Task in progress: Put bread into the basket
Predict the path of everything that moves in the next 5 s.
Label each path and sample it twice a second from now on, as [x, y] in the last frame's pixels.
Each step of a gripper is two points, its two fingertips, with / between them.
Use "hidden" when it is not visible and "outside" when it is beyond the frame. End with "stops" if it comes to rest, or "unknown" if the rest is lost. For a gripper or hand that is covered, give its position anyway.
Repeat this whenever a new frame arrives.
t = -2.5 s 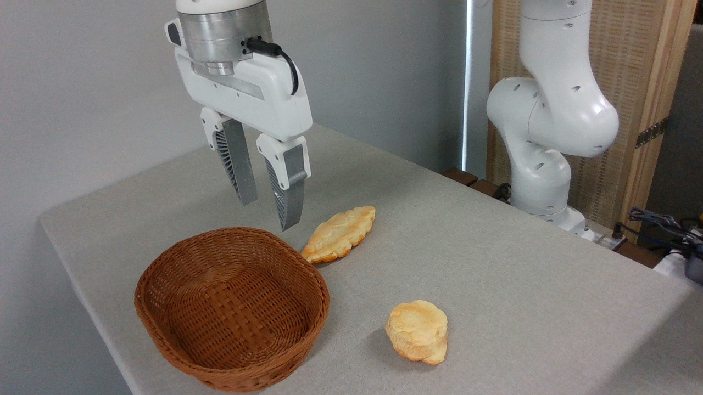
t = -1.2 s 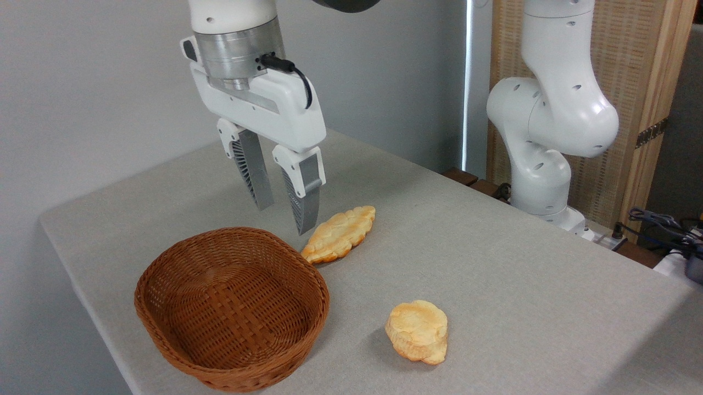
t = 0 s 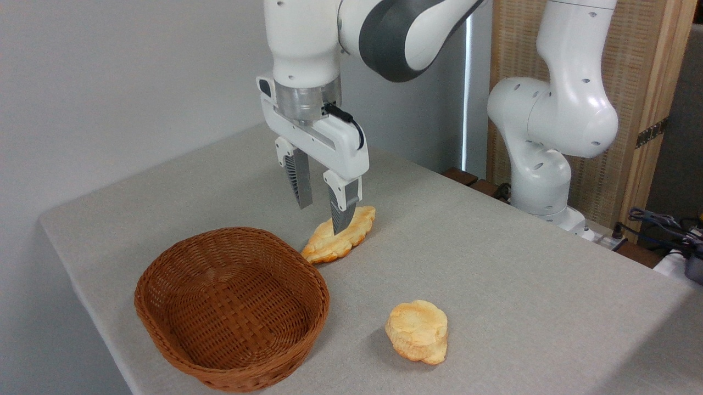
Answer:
long braided bread: [339, 234] [339, 234] [339, 234] [340, 235] [342, 236] [342, 236] [346, 232] [311, 230] [249, 232] [199, 234] [202, 243]
robot gripper: [305, 205]/[342, 230] [312, 212]/[344, 237] [318, 218]/[346, 243] [322, 221]/[349, 246] [330, 227]/[352, 252] [332, 231]/[349, 250] [336, 227]/[350, 242] [303, 223]/[314, 239] [245, 224]/[250, 241] [198, 226]/[200, 244] [201, 234]/[200, 254]

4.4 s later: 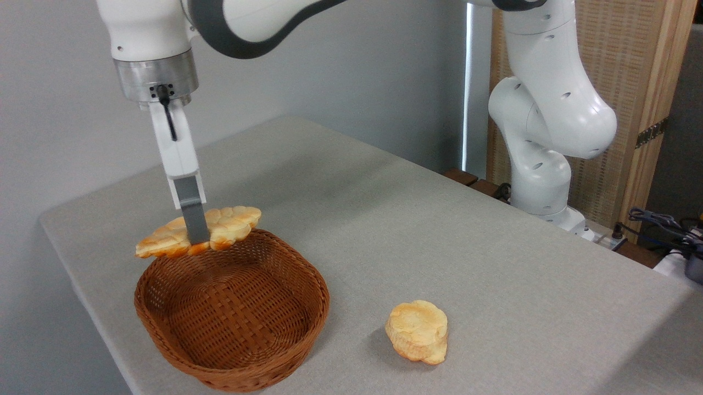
long braided bread: [199, 233] [201, 241] [204, 245] [206, 261] [208, 283] stops
robot gripper: [198, 225]/[200, 242] [200, 233]/[200, 252] [204, 237]/[203, 257] [207, 235]/[204, 259] [206, 232]/[204, 261] [206, 229]/[210, 257] [222, 214]/[248, 242] [231, 201]/[266, 227] [251, 193]/[287, 219] [258, 193]/[294, 218] [262, 197]/[298, 221]

